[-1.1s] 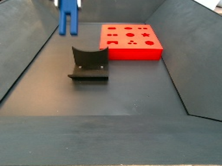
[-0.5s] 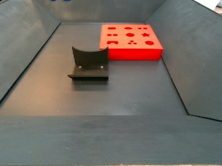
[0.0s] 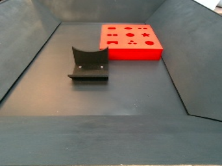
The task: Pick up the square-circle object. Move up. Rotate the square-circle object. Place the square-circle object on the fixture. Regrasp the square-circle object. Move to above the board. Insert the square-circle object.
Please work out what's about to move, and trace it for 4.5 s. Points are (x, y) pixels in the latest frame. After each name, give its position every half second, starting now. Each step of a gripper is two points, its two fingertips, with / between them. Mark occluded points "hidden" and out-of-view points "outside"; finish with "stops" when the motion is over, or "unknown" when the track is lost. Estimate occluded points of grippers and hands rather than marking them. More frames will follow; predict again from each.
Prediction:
blue two-pronged square-circle peg: hidden hidden hidden (136, 0) (141, 2) (145, 8) (146, 12) (146, 14) (145, 15) (144, 18)
gripper: outside outside outside outside outside (142, 4)/(150, 4) (141, 10)/(149, 10) (141, 13)/(149, 12) (140, 14)/(149, 13) (139, 16)/(148, 15)

